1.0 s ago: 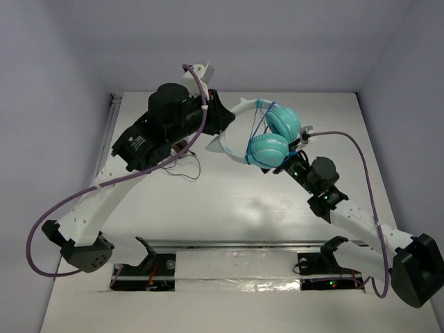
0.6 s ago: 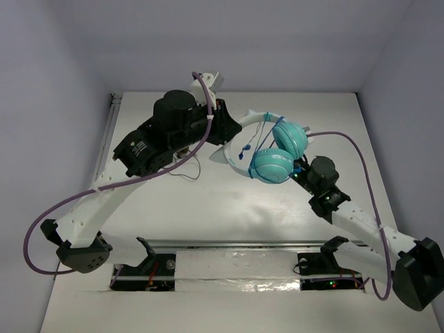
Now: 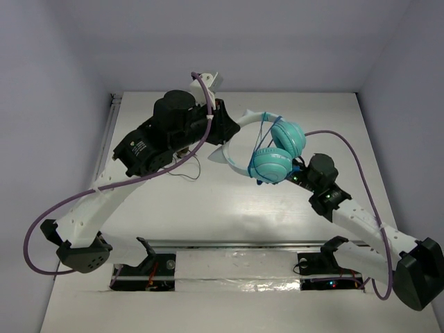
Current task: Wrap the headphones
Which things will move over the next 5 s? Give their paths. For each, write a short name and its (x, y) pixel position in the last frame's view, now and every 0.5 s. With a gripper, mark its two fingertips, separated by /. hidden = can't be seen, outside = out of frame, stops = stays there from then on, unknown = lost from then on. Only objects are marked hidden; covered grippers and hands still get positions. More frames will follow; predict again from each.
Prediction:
teal cat-ear headphones: (261, 147) (260, 141) (263, 137) (245, 150) (246, 157) (246, 156) (245, 152) (246, 154) (248, 171) stops
robot's left gripper: (236, 125)/(239, 126) (233, 115)/(237, 116) (236, 123)/(239, 123) (219, 148)/(222, 148) (223, 152)/(226, 152) (221, 158)/(224, 158) (223, 157)/(226, 157) (223, 161)/(226, 160) (225, 165)/(228, 165) (226, 159)/(229, 159) (225, 160)/(228, 161)
robot's right gripper: (248, 167)/(250, 164) (245, 170)/(245, 170) (246, 171)/(246, 171) (248, 175)/(248, 175) (242, 174)/(242, 174) (244, 168)/(244, 168) (243, 160)/(243, 160) (247, 153)/(247, 153) (247, 140)/(247, 152) (260, 145)/(266, 155) (275, 152)/(285, 157)

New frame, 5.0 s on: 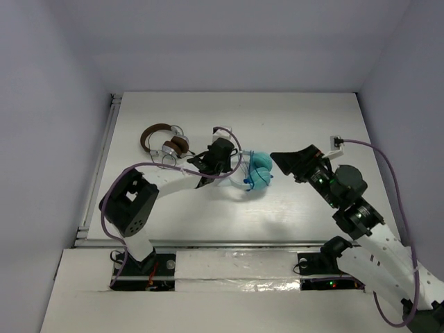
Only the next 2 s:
teal cat-ear headphones: (249, 171) (244, 171) (228, 176) stops
robot's left gripper: (225, 161)/(228, 161) (221, 155)/(226, 155) (212, 140)/(231, 141) (202, 135)/(228, 136) unknown
robot's right gripper: (273, 152)/(283, 157) (295, 153)/(306, 156) (303, 155)/(316, 157) (312, 157)/(327, 160) unknown

